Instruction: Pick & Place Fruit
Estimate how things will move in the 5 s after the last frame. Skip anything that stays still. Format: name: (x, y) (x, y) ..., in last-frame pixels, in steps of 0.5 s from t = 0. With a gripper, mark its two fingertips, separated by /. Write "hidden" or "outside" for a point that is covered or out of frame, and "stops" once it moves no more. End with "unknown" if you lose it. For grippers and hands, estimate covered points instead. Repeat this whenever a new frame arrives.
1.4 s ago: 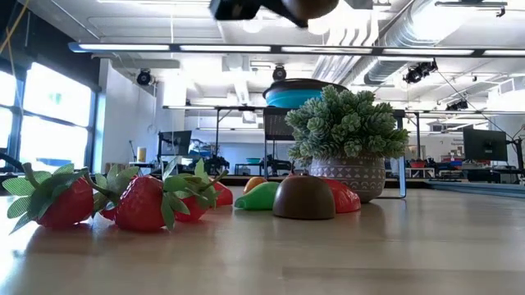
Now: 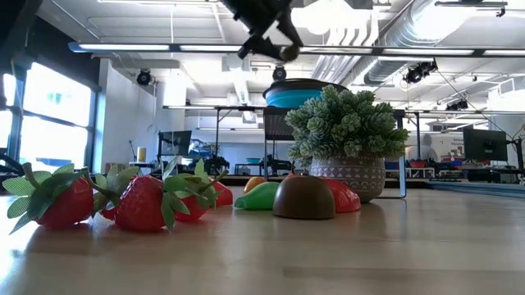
robot's left gripper: (288, 61)/(301, 48) (288, 80)/(302, 69) (279, 89)/(293, 81) (282, 89)/(297, 80) (288, 84)/(298, 77) (289, 59)/(289, 59) (294, 30)/(294, 30) outside outside outside outside

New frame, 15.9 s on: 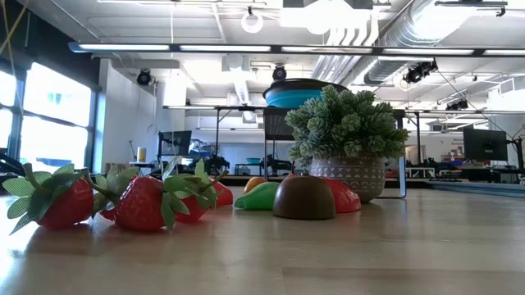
small orange toy fruit: hidden hidden hidden hidden (285, 34) (283, 64) (281, 73) hidden hidden hidden hidden
robot's left gripper: outside outside outside (261, 22)/(264, 10) (290, 41)/(295, 32) (283, 70)/(291, 65) (280, 79)/(288, 75) (279, 80)/(289, 75) (279, 80)/(291, 73) (287, 76)/(290, 73) (286, 59)/(286, 59)

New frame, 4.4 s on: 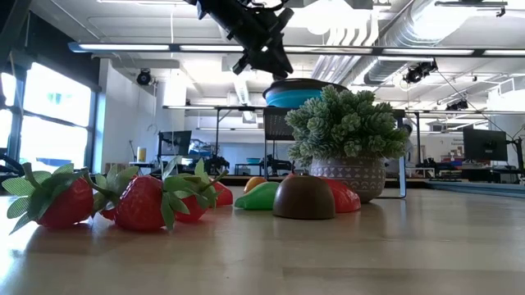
robot's left gripper: (286, 76)/(290, 73) (288, 67)/(289, 66) (287, 20)/(287, 20) outside outside outside outside outside outside outside outside

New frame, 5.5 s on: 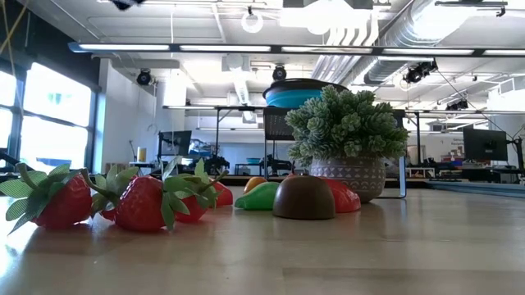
robot's left gripper: (145, 1)/outside (138, 72)/(75, 43) (97, 119)/outside (115, 151)/(20, 150) (104, 173)/(3, 176) (96, 205)/outside (94, 209)/outside (78, 212)/outside (72, 213)/(10, 221) (62, 215)/(7, 221) (56, 194)/(10, 197)

